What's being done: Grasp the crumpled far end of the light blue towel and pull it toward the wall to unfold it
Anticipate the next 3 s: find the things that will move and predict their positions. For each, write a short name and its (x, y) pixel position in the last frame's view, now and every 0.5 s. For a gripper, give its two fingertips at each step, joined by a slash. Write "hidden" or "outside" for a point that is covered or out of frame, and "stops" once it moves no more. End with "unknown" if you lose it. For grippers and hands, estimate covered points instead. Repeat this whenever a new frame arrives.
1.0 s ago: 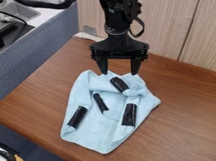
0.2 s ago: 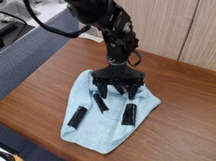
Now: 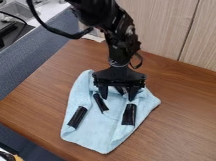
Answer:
light blue towel with black tape: (105, 110) (105, 109) (108, 106) (114, 99) (120, 91) (120, 93) (120, 94)
black robot gripper: (105, 99)/(131, 101) (114, 101)/(126, 102) (120, 94)/(126, 95) (128, 77)/(134, 77) (136, 59)/(141, 58) (131, 62)/(136, 62) (128, 65)/(133, 64)

